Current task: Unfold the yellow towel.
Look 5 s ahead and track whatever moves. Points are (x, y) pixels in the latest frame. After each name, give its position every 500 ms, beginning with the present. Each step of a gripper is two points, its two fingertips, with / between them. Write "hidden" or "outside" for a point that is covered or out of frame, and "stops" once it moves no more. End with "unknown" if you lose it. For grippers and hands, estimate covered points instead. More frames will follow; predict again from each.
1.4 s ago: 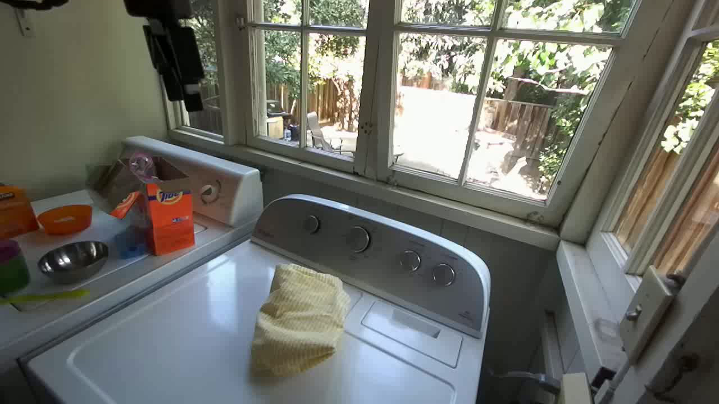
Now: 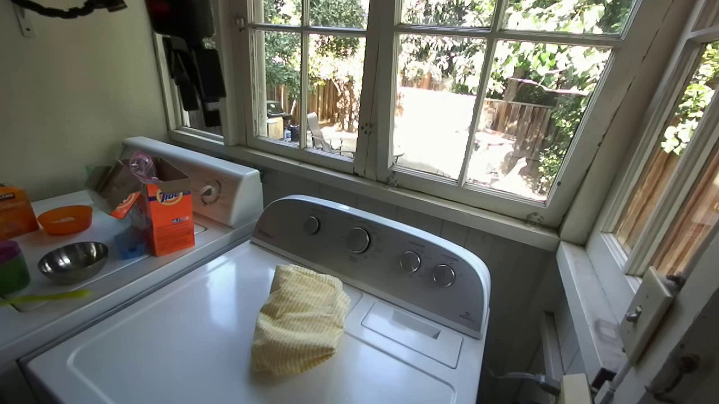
gripper: (214, 125)/(193, 111) (245, 173)/(216, 145) (279, 212)/(250, 183) (280, 210)/(251, 180) (318, 256)/(287, 221) (334, 286)/(301, 252) (343, 304)/(308, 271) (346, 349)/(311, 315) (332, 358)/(309, 338) (327, 349)/(316, 339) (308, 328)/(306, 327)

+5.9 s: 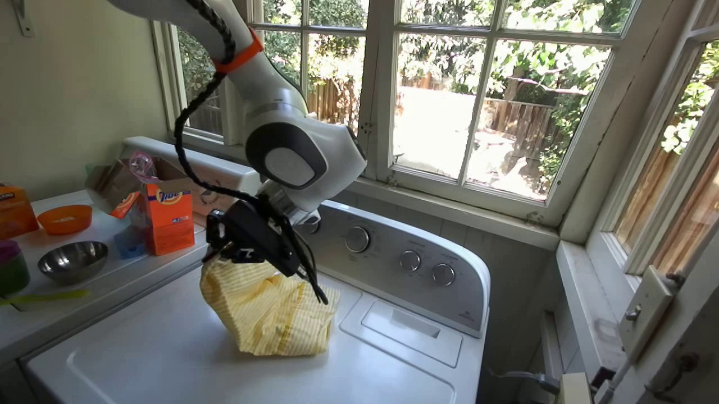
yellow striped towel: (270, 307) (236, 320) stops
gripper: (208, 264)/(207, 263) (200, 283)/(182, 271) (274, 271)/(238, 249) (276, 259)/(245, 239) (273, 262)/(243, 241) (266, 261)/(237, 247) (267, 260)/(239, 248) (246, 257)/(217, 246) (260, 265)/(229, 255) (257, 282)/(230, 276) (249, 283)/(241, 281)

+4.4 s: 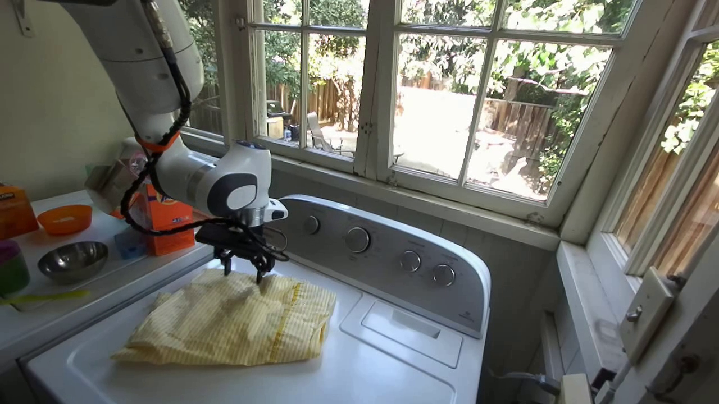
yellow striped towel: (234, 321) (234, 320) (234, 319) (240, 304) (252, 279) (252, 277) (252, 282) (236, 298) (231, 314) (226, 329) (226, 330)
gripper: (259, 280)/(228, 273) (251, 283)/(239, 281) (244, 280)/(244, 280) (253, 256)/(253, 255) (264, 208)/(264, 208) (259, 211)/(258, 211) (255, 226)/(255, 226) (185, 263)/(185, 263) (154, 302)/(153, 301) (241, 284)/(217, 276) (262, 263)/(229, 251)

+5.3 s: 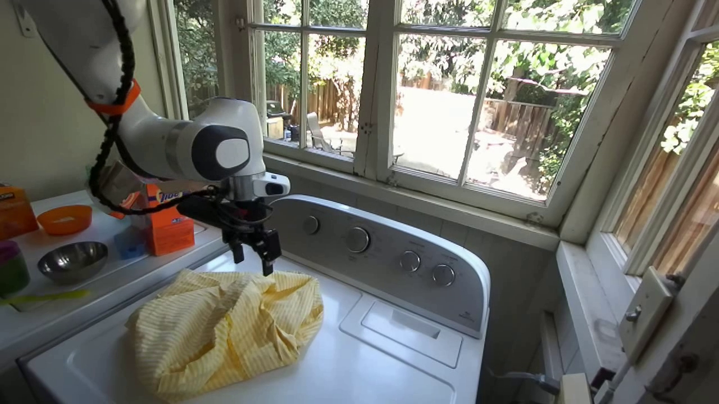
yellow striped towel: (226, 330) (226, 330) (226, 330) (226, 330) (229, 327) (252, 315) (297, 324) (317, 331) (316, 337) stops
gripper: (268, 273)/(241, 262) (248, 281)/(228, 274) (267, 288)/(248, 285) (268, 286)/(262, 284) (268, 269)/(267, 269) (311, 253)/(310, 253) (371, 257)/(370, 257) (398, 263)/(398, 263) (398, 295)/(397, 295) (377, 318)/(372, 315) (349, 253)/(330, 248)

